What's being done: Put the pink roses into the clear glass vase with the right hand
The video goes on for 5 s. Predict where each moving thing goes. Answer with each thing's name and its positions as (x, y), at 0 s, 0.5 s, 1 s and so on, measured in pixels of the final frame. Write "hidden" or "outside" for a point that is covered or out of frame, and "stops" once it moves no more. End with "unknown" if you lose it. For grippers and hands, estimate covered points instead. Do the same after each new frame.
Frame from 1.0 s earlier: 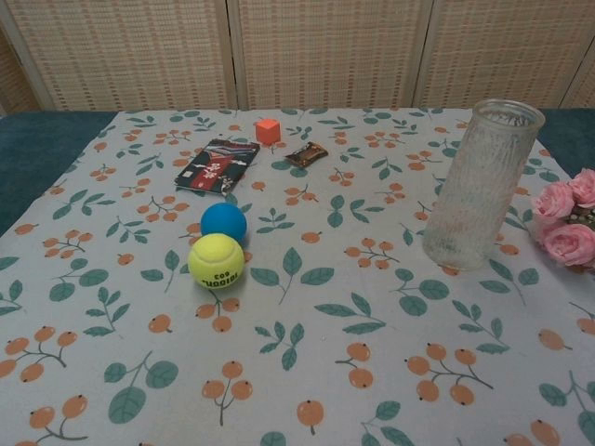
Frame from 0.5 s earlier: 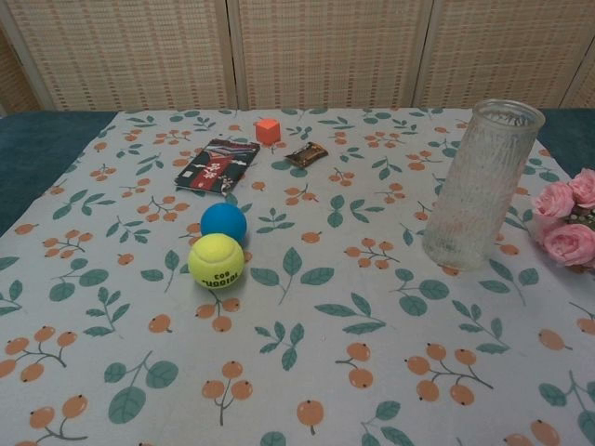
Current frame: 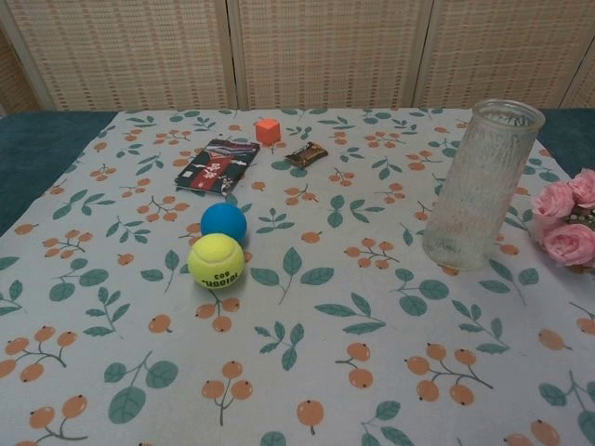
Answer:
pink rose bouquet: (571, 223) (571, 223) (584, 193) hidden hidden (560, 12) (539, 9) (509, 8) (506, 19) (517, 48) (514, 63)

